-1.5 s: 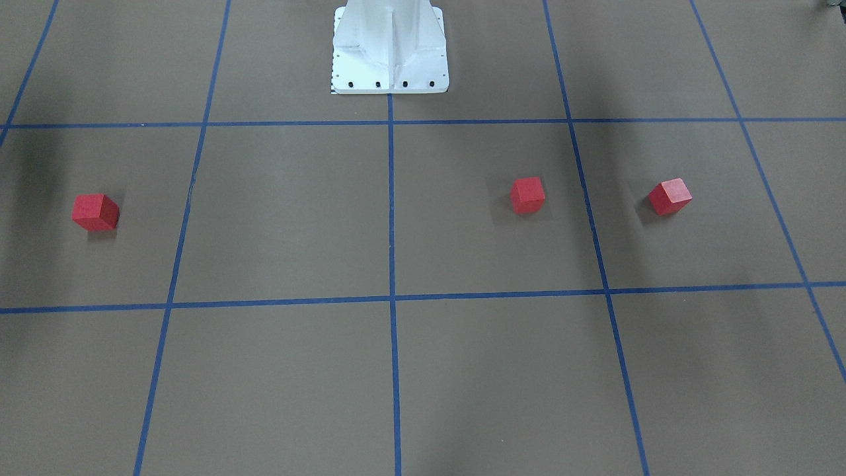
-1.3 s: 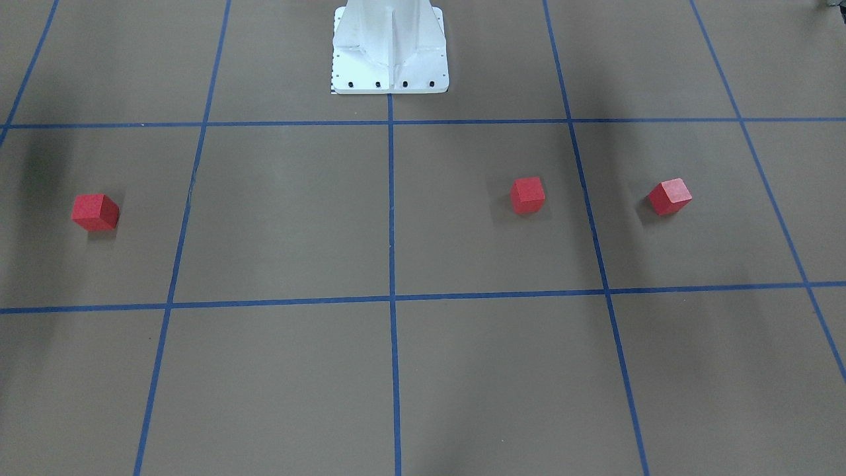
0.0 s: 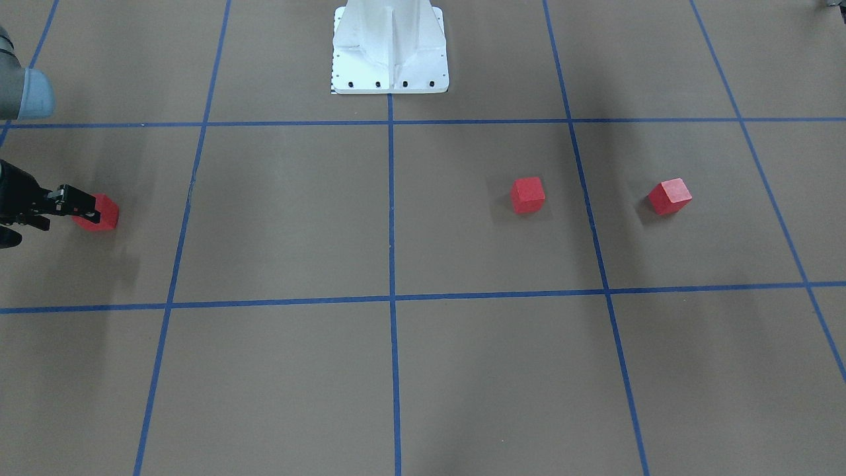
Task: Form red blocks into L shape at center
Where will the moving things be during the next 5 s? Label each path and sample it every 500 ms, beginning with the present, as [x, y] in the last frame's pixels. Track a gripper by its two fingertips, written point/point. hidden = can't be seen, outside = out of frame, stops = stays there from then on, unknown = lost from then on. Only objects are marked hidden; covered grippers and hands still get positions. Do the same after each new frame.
red cube: [95, 213] [95, 213] [95, 213] [110, 213] [179, 215] [247, 213] [315, 209] [383, 205] [396, 205] stops
robot's right gripper: [98, 220]/[50, 227] [108, 217]/[61, 221] [117, 213]/[73, 217] [111, 212]/[85, 215] [153, 214]/[126, 217] [316, 205]/[290, 205] [404, 201]/[379, 198] [413, 205]/[387, 203] [408, 208]/[383, 206] stops

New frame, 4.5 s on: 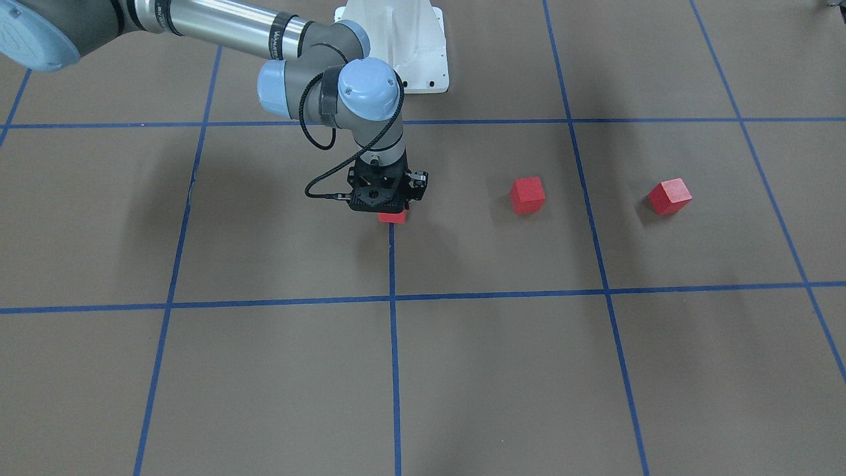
robot's left gripper: outside outside outside outside [806, 161]/[772, 151] [647, 167]/[607, 161] [550, 172]/[508, 171] [549, 175]/[506, 177] [546, 184]/[504, 186] [544, 191]/[504, 194] [534, 198]/[502, 200]
robot's right gripper: [406, 208]/[381, 207] [407, 209]/[381, 208] [408, 210]/[374, 209] [415, 204]/[370, 204] [352, 195]/[305, 197] [272, 213]/[222, 215] [241, 222]/[191, 223] stops

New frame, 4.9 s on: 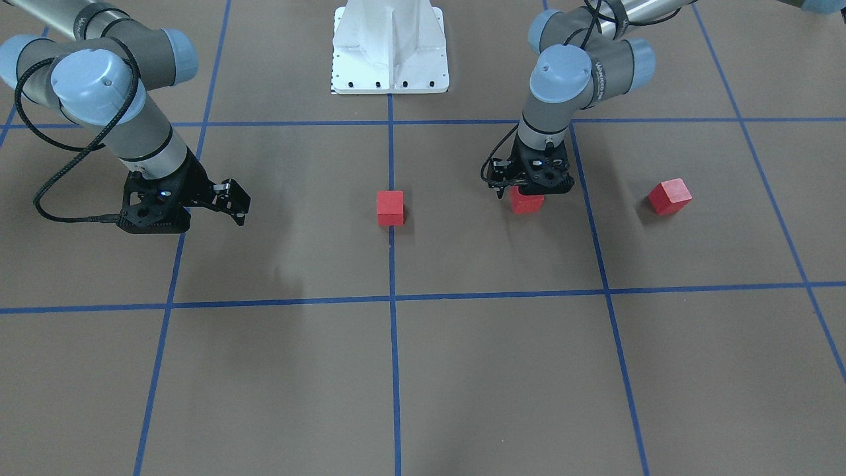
red cube: [527, 196] [508, 203] [484, 212] [449, 225] [413, 239] [387, 248] stops
robot's left gripper: [536, 196]/[500, 198] [530, 201]/[505, 202] [485, 221]/[459, 221] [424, 263]/[396, 261] [401, 254]/[374, 251] [402, 251]/[376, 250] [399, 246]/[373, 244] [394, 244]/[367, 242] [393, 246]/[366, 244] [401, 245]/[374, 245] [402, 244]/[375, 244]

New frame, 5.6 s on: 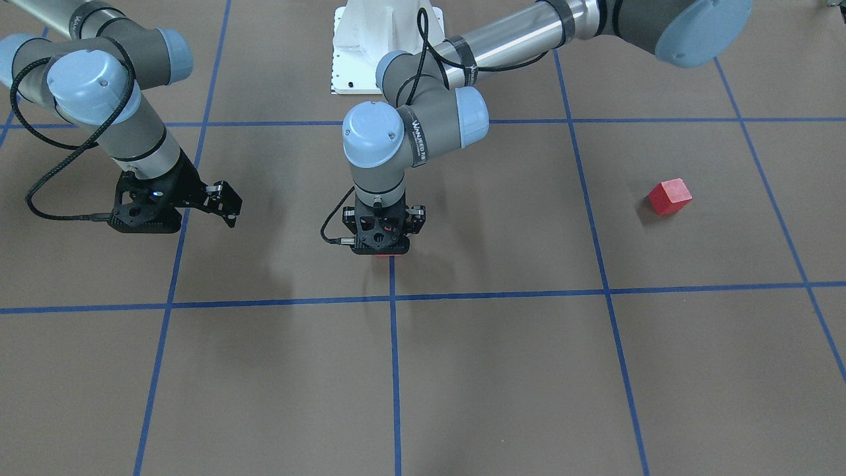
robot's left gripper: [401, 241]/[374, 242] [400, 241]/[374, 241] [402, 238]/[375, 238] [409, 234]/[383, 234] [408, 233]/[382, 233] [405, 232]/[379, 232] [404, 231]/[378, 231] [402, 229]/[376, 230] [401, 229]/[375, 229] [402, 228]/[376, 229] [409, 225]/[364, 225]

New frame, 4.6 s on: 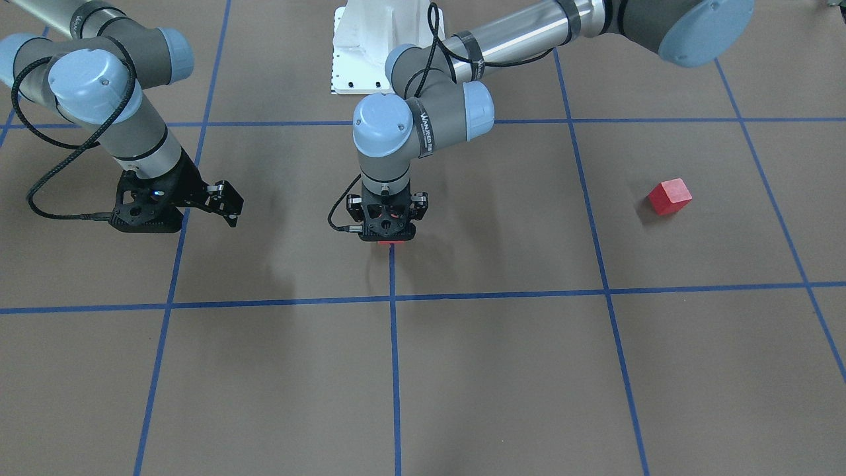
red cube: [669, 197] [669, 197] [669, 197] [669, 197] [669, 197] [669, 197] [669, 197] [669, 197] [669, 197] [668, 198] [650, 199]
robot's left gripper: [403, 228]/[375, 228] [408, 224]/[363, 224] [407, 212]/[359, 211] [514, 193]/[466, 189] [654, 185]/[609, 177] [705, 185]/[664, 183] [709, 193]/[671, 197] [698, 196]/[661, 201] [692, 199]/[655, 204] [686, 201]/[655, 206] [670, 200]/[648, 202]

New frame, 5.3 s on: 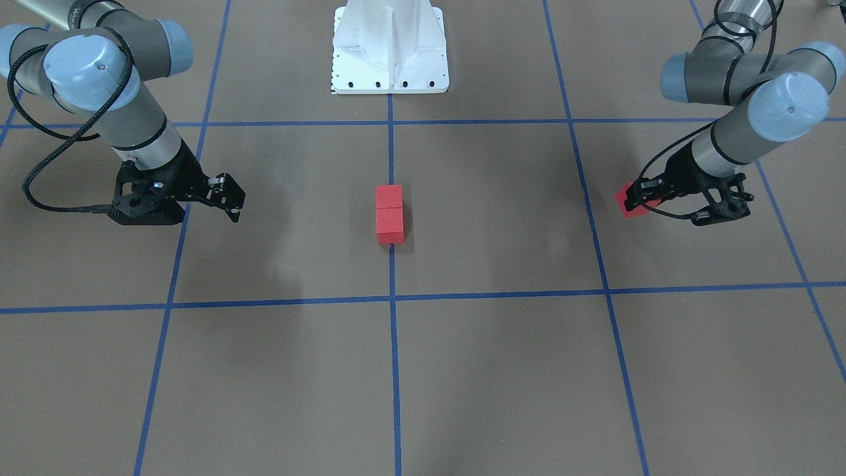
red cube: [637, 200] [601, 204] [528, 214] [456, 224] [414, 229] [423, 225] [428, 227] [429, 230] [425, 224] stops
robot's left gripper: [649, 204]/[627, 208] [546, 199]/[528, 214] [459, 213]/[449, 235] [428, 226]/[417, 248] [432, 224]/[421, 246] [438, 219]/[429, 241] [442, 224]/[437, 247] [442, 224]/[441, 248] [435, 216]/[435, 239] stops

